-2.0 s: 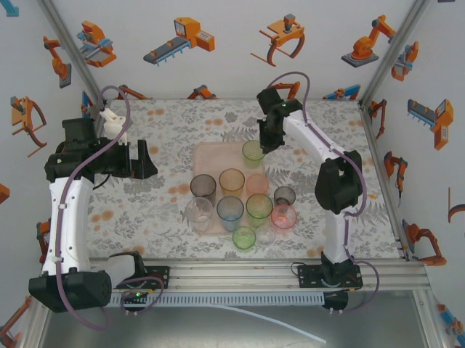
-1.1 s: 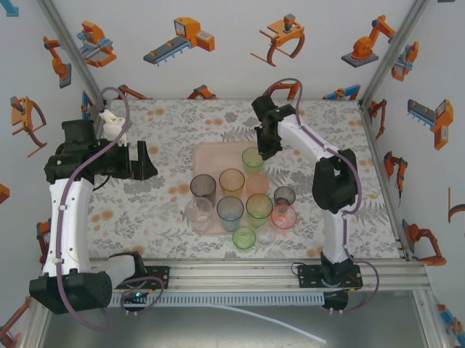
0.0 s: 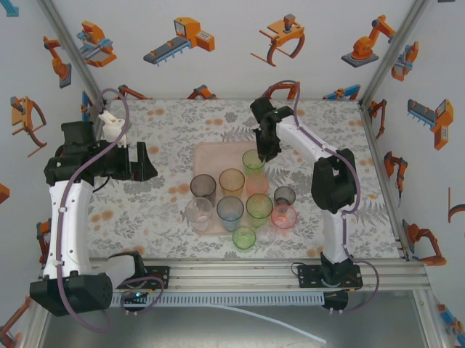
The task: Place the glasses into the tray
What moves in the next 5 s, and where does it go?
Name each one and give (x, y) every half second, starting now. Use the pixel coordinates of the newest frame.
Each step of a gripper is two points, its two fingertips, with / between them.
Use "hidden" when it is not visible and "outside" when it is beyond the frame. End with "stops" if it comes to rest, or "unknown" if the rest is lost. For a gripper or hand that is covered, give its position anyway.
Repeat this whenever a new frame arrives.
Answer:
robot's right gripper: (264, 151)/(269, 150) (263, 147)/(270, 147) (276, 130)/(284, 129) (301, 161)/(310, 162) (308, 186)/(316, 188) (306, 203)/(314, 205) (303, 206)/(310, 208) (301, 209)/(308, 211) (297, 207)/(304, 209) stops

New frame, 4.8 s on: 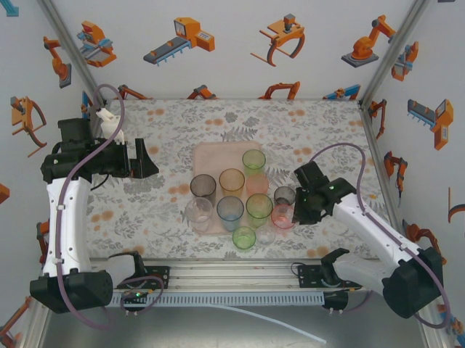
small pink glass: (283, 218) (285, 217) (286, 216) (288, 207) (290, 193) (292, 178) (275, 152) (251, 137) (234, 145) (229, 152) (229, 156)
robot's right gripper: (298, 210)/(305, 211) (299, 210)/(303, 211) (302, 210)/(302, 210) (305, 207)/(305, 207) (311, 201)/(311, 201) (313, 173)/(313, 173) (297, 133)/(297, 133) (264, 122)/(264, 122) (244, 132)/(244, 132) (240, 138)/(240, 138) (239, 144)/(239, 144)

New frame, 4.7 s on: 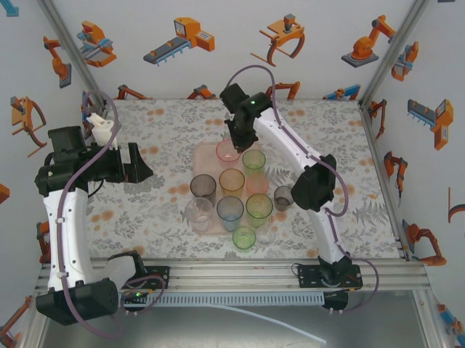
small pink glass: (229, 154) (228, 157) (228, 160) (227, 163) stops
robot's right gripper: (240, 140)/(240, 140) (238, 145)/(238, 145) (239, 148)/(239, 148) (238, 151)/(238, 151) (238, 153)/(238, 153) (236, 154)/(239, 153) (234, 151)/(239, 150) (235, 150)/(241, 148) (238, 140)/(245, 138) (291, 154)/(300, 153) (304, 184)/(312, 185)

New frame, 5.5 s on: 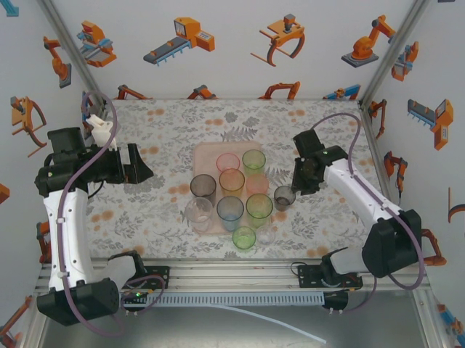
small smoky gray glass: (284, 199) (284, 199) (286, 198) (286, 199) (290, 191) (294, 173) (291, 161) (277, 150) (247, 140) (229, 144) (213, 152)
robot's right gripper: (299, 181)/(307, 183) (297, 188)/(305, 189) (298, 190)/(302, 190) (301, 191)/(301, 191) (305, 183)/(305, 183) (309, 164)/(309, 164) (307, 152)/(307, 152) (292, 139)/(292, 139) (260, 126)/(260, 126) (237, 128)/(237, 128) (220, 138)/(220, 138)

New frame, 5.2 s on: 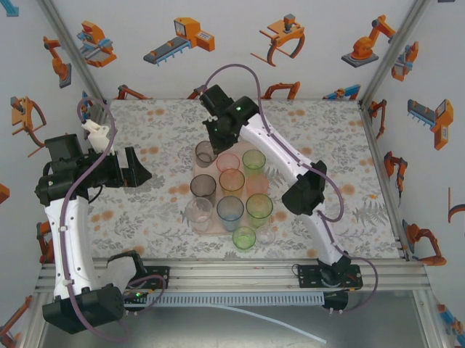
small smoky gray glass: (206, 154) (205, 159) (203, 164) (203, 166) (202, 167) (201, 169) stops
robot's right gripper: (216, 141)/(216, 141) (213, 148)/(213, 148) (212, 150)/(212, 150) (212, 152)/(212, 152) (210, 152)/(210, 152) (209, 155)/(210, 155) (209, 156)/(209, 156) stops

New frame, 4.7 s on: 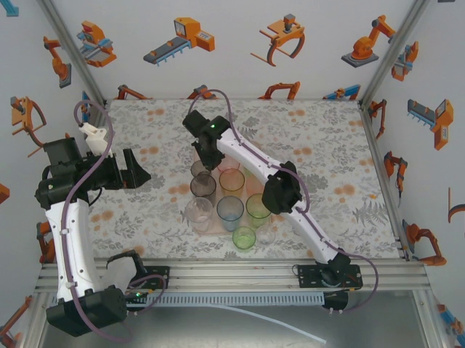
robot's left gripper: (120, 164)/(144, 165) (120, 164)/(144, 165) (120, 164)/(144, 164) (120, 164)/(144, 165) (117, 161)/(143, 163) (120, 162)/(146, 167) (128, 166)/(152, 173) (145, 174)/(165, 186) (152, 174)/(172, 188) (145, 155)/(167, 166) (138, 152)/(161, 160)
robot's right gripper: (208, 159)/(211, 158) (206, 158)/(211, 156) (205, 156)/(211, 153) (204, 145)/(211, 142) (213, 121)/(221, 118) (263, 125)/(273, 122) (299, 161)/(308, 160) (304, 189)/(313, 190) (294, 211)/(302, 212) (284, 220)/(292, 220) (279, 220)/(287, 221)

